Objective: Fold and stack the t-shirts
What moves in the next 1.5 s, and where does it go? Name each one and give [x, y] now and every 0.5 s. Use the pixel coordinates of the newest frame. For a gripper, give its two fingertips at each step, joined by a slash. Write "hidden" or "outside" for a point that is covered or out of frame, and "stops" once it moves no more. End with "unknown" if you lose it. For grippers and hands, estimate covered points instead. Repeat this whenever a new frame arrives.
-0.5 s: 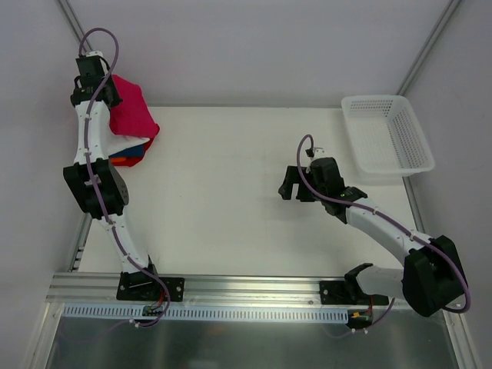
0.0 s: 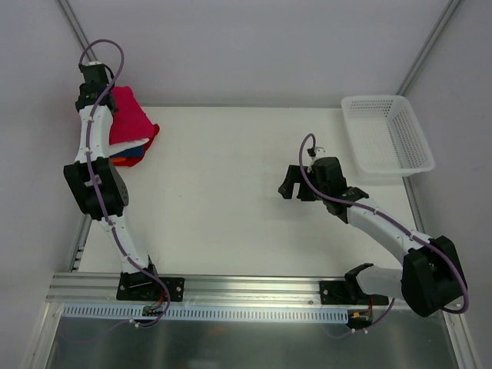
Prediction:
crimson folded t-shirt: [126, 118] [112, 121] stops
robot's left gripper: [100, 112]/[101, 112] [83, 124]/[84, 124] [73, 136]/[98, 130] [75, 130]/[101, 124]

